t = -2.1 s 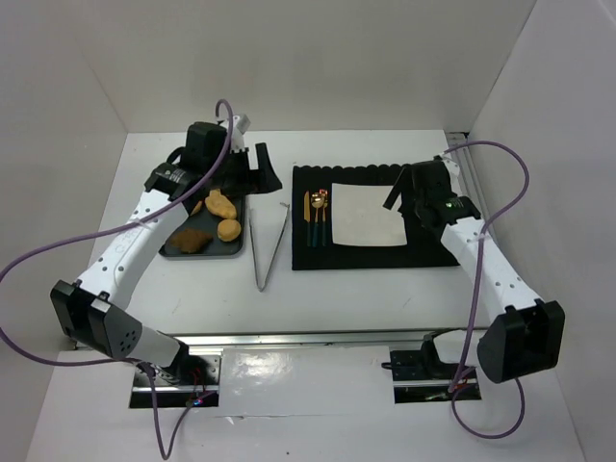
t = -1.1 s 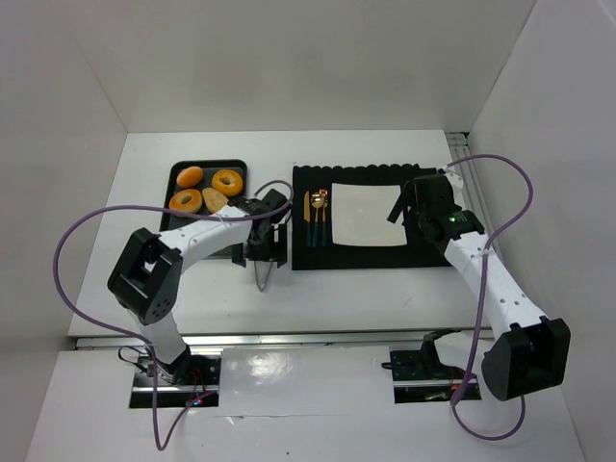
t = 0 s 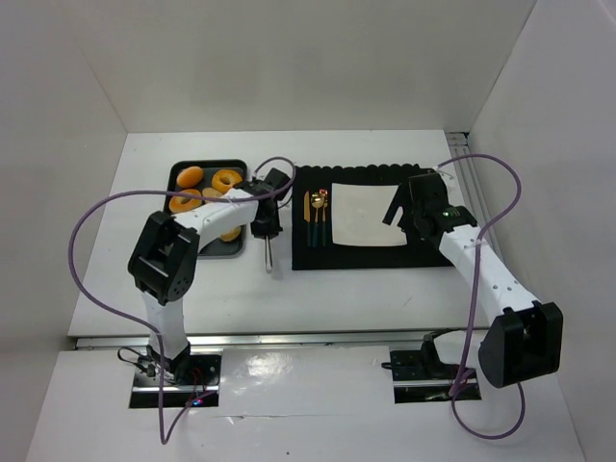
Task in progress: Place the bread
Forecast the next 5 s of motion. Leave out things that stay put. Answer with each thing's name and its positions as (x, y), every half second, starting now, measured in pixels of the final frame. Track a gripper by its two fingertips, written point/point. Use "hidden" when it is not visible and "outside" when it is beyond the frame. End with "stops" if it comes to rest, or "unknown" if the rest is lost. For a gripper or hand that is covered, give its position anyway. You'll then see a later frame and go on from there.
metal tongs: (267, 232) (232, 215) (184, 223) (170, 244) (175, 242) (180, 241) (180, 244) (173, 230) (243, 200) (338, 199) (361, 207)
dark brown croissant: hidden (192, 241) (192, 241) (192, 241) (193, 240) (193, 239) (193, 240) (188, 222) (262, 190) (364, 198) (386, 211)
robot's left gripper: (265, 236)/(269, 236) (213, 224)/(227, 222) (176, 237)/(194, 227) (165, 259)/(181, 243) (169, 255)/(182, 238) (176, 257)/(189, 241) (176, 259)/(189, 243) (168, 244)/(177, 233) (246, 191)/(256, 185) (336, 213)/(346, 208) (351, 217)/(364, 212)
robot's right gripper: (390, 219)/(420, 233) (385, 216)/(415, 228) (380, 213)/(409, 225) (377, 212)/(407, 224) (377, 212)/(407, 224) (376, 213)/(405, 225) (375, 213)/(404, 225) (375, 213)/(404, 225) (385, 194)/(416, 207) (420, 180)/(453, 197) (418, 183)/(452, 200)

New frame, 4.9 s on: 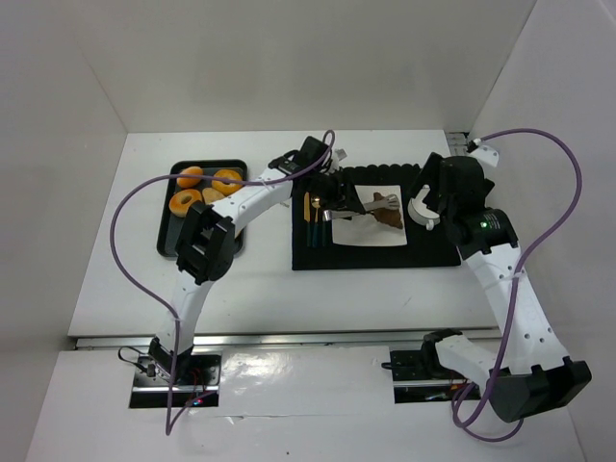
metal tongs: (362, 208) (355, 204) (280, 163) (191, 170) (191, 179) (186, 181) (181, 175) (267, 177) (320, 202) (332, 203) (276, 204)
dark brown croissant: (387, 212) (383, 210) stops
orange oval bread roll: (190, 176) (190, 176) hidden (190, 176) (190, 176) (187, 177) (181, 172) (285, 157) (344, 195) (354, 209) (357, 210)
robot's left gripper: (351, 218)/(364, 212) (342, 213)/(356, 207) (270, 165)/(284, 162) (183, 171)/(201, 167) (180, 185)/(202, 183) (178, 188)/(196, 185) (179, 179)/(191, 177) (260, 182)/(272, 183) (318, 213)/(329, 213) (320, 214)/(336, 214) (268, 205)/(284, 205)
robot's right gripper: (419, 183)/(453, 200) (416, 185)/(450, 202) (410, 192)/(444, 208) (404, 193)/(437, 208) (400, 196)/(432, 210) (397, 197)/(429, 211) (395, 196)/(427, 210) (396, 193)/(428, 207) stops

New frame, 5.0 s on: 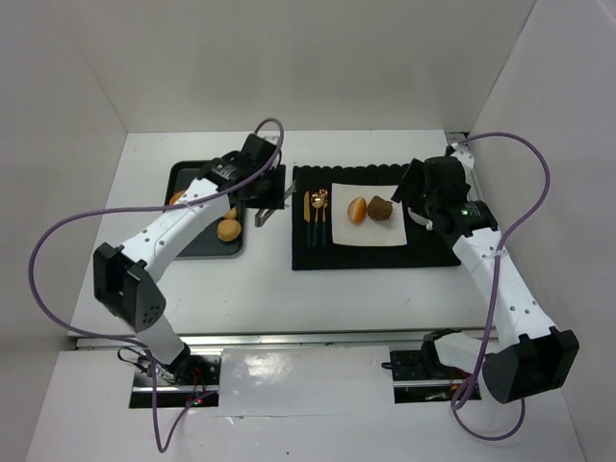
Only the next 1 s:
metal tongs: (276, 203) (257, 248) (266, 255)
robot's left gripper: (268, 205)/(284, 205) (247, 258)/(273, 256) (254, 210)/(286, 207)
robot's right gripper: (399, 192)/(431, 207) (395, 194)/(427, 209) (389, 200)/(419, 213)

